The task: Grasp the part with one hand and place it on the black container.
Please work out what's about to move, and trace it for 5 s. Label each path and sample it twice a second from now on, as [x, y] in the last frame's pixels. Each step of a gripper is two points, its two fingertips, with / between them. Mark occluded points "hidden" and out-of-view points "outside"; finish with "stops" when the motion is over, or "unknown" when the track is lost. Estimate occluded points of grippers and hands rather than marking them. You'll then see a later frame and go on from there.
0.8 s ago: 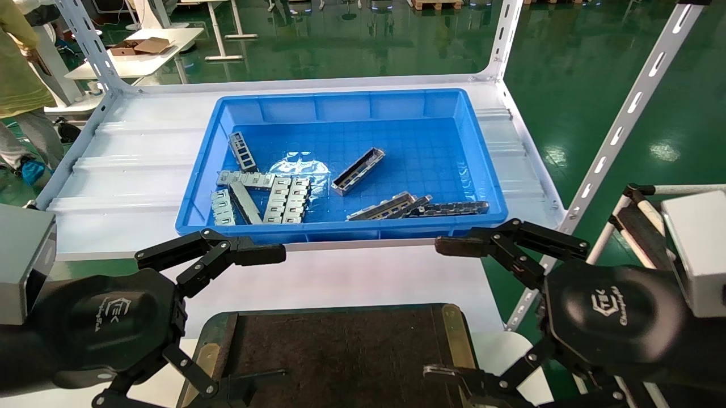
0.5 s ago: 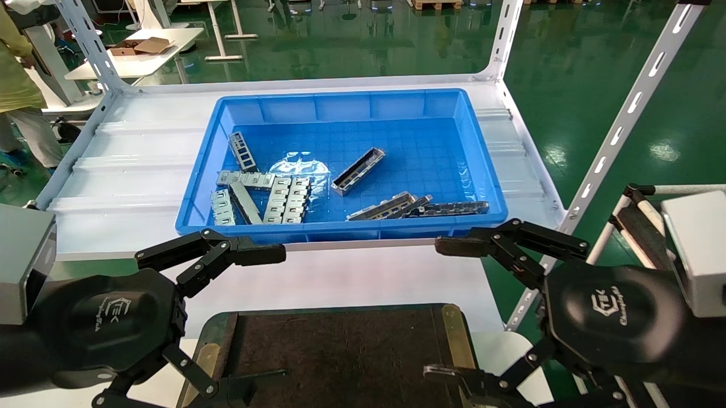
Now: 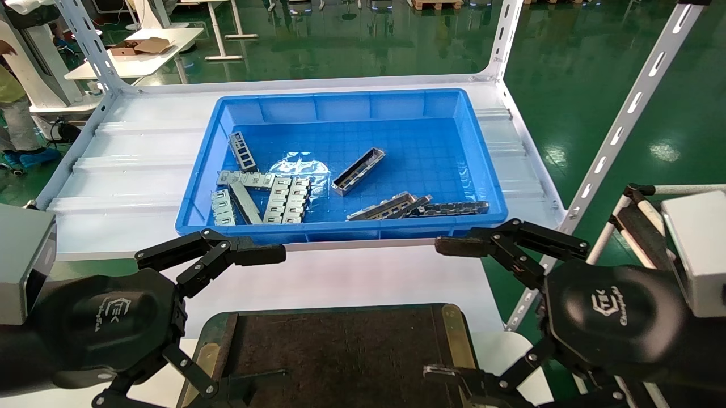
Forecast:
rectangular metal part: [358, 171] [358, 171] [358, 171] [358, 171] [358, 171] [358, 171] [358, 171] [358, 171] [358, 170] [356, 169] [382, 142]
robot's left gripper: [271, 369]/[270, 267] [271, 366]/[270, 265] [300, 305]/[287, 226] [345, 198]/[319, 148] [375, 148]/[345, 115] [371, 164]/[340, 136] [368, 176]/[337, 150] [363, 179]/[335, 158] [358, 180]/[339, 167] [355, 170]/[346, 164] [366, 132]/[358, 125]
robot's right gripper: [435, 374]/[435, 244] [435, 374]/[435, 244] [436, 374]/[435, 244] [436, 374]/[435, 244] [435, 374]/[435, 244] [435, 374]/[435, 244] [435, 373]/[435, 244] [431, 367]/[432, 248] [418, 341]/[420, 264] [411, 314]/[412, 286] [410, 303]/[411, 296]

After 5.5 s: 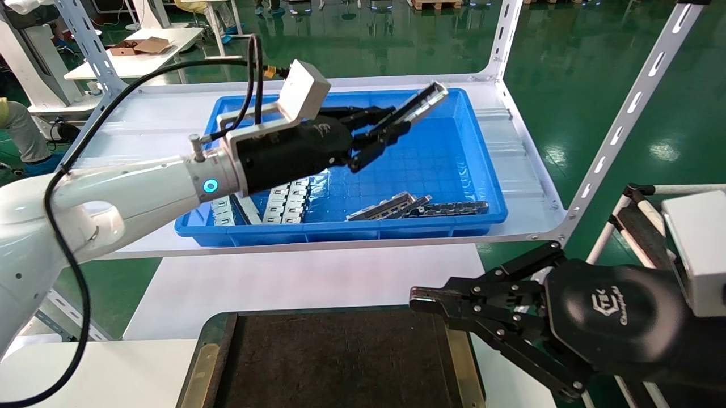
rectangular metal part: [407, 114] [400, 191] [394, 268] [387, 345] [379, 328] [377, 334] [374, 340] [372, 344] stops
robot's left gripper: [399, 133]/[392, 124] [409, 222]/[402, 210] [400, 334]/[393, 324] [388, 350]/[379, 344] [383, 334]/[373, 332] [380, 345]/[371, 344] [376, 355]/[366, 353] [376, 359]/[366, 358] [384, 352]/[366, 350] [400, 331]/[369, 323] [414, 344]/[377, 322]
robot's right gripper: [410, 303]/[411, 296] [410, 303]/[411, 296] [410, 303]/[411, 296] [410, 303]/[410, 296] [410, 303]/[410, 296] [410, 303]/[410, 296] [410, 303]/[410, 296] [410, 303]/[410, 296] [411, 313]/[412, 287] [418, 342]/[420, 264] [431, 367]/[431, 248]

